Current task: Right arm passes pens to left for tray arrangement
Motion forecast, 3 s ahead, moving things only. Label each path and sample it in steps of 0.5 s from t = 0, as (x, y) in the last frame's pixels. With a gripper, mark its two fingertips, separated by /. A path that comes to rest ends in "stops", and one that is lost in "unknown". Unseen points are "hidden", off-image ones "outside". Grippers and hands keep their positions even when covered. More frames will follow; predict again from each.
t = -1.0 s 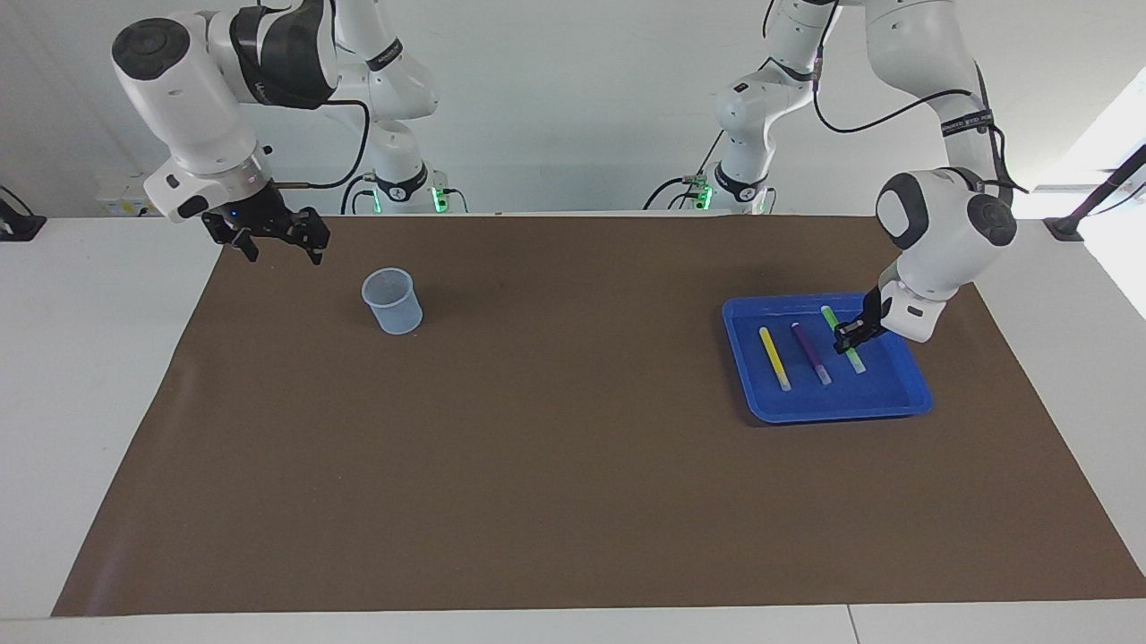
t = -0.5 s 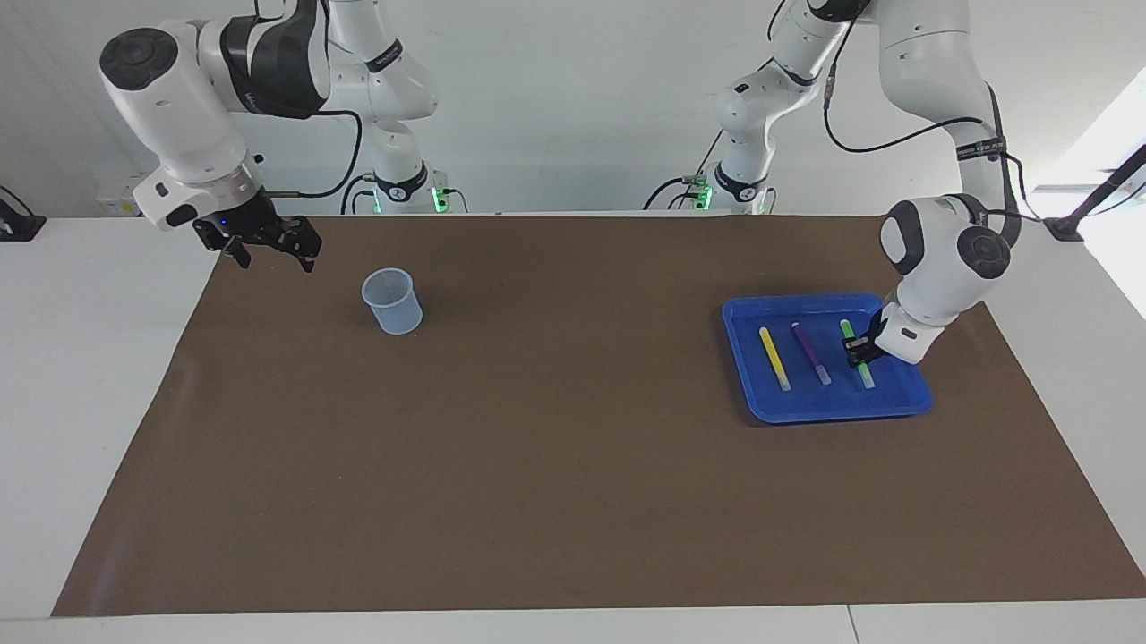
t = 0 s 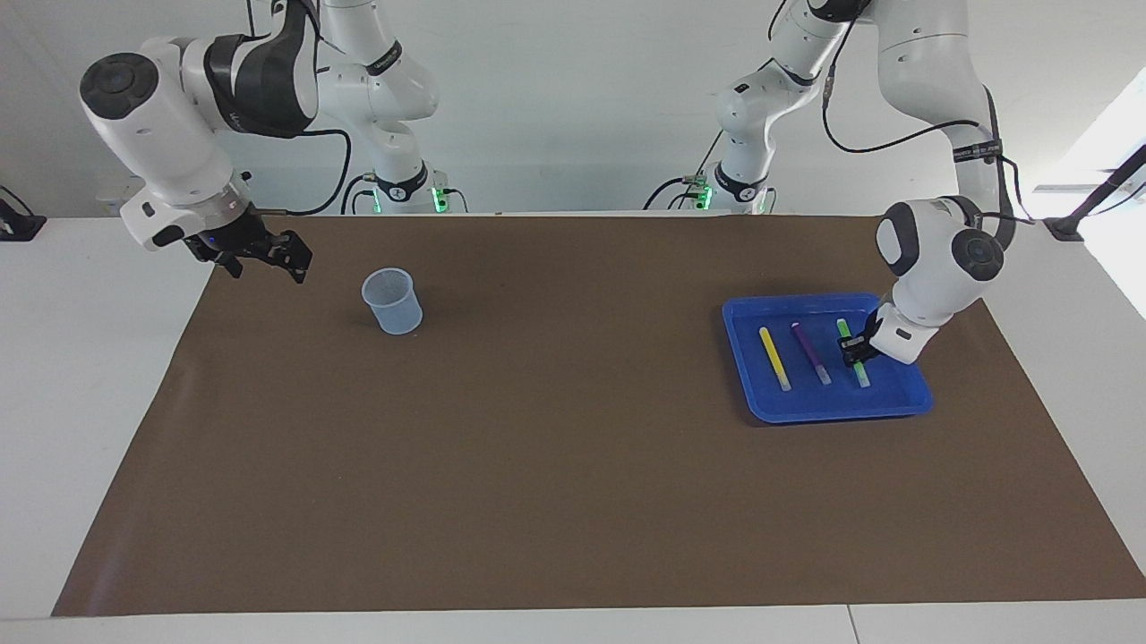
robot's left gripper: (842, 365)/(866, 361) (836, 365)/(880, 358) (818, 365)/(867, 361) (785, 354)/(836, 353) (781, 275)/(836, 270) (786, 241)/(841, 236) (789, 241)/(844, 236)
robot's right gripper: (246, 272)/(305, 276) (240, 268)/(299, 273) (232, 267)/(292, 272) (208, 248)/(268, 255) (213, 249)/(273, 255) stops

